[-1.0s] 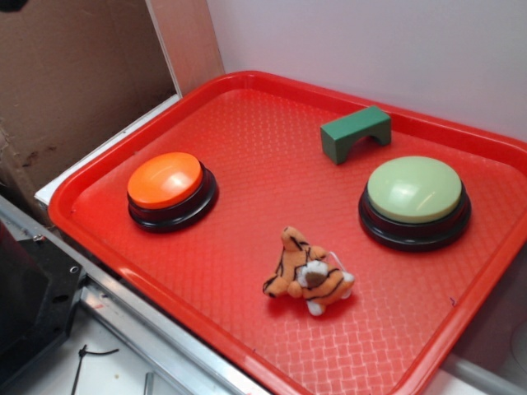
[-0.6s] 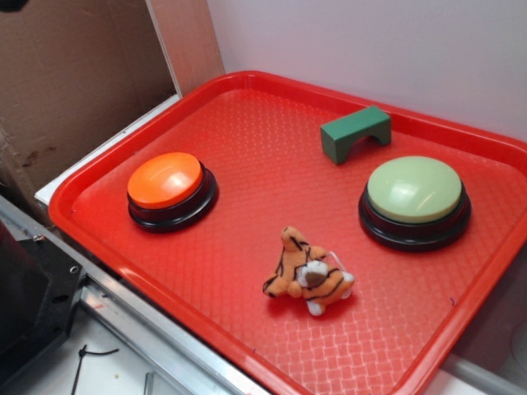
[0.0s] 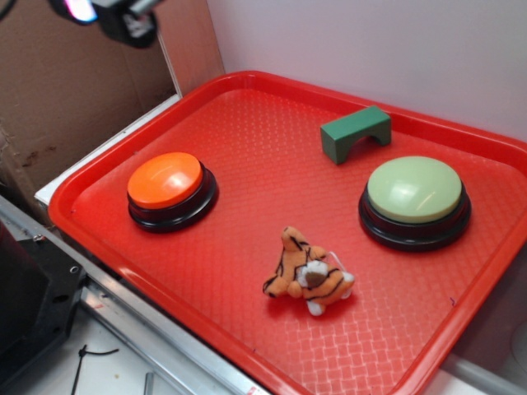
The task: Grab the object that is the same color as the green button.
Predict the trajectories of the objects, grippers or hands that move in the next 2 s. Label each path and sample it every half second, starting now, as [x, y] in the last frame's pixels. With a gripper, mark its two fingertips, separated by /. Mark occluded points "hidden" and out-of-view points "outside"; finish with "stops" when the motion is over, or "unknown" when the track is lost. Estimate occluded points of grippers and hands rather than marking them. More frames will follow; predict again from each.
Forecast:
robot's right gripper: [107, 23]/[153, 41] [241, 67]/[283, 87] [315, 98]/[357, 120] [337, 129]/[377, 155] [335, 144]/[365, 164]

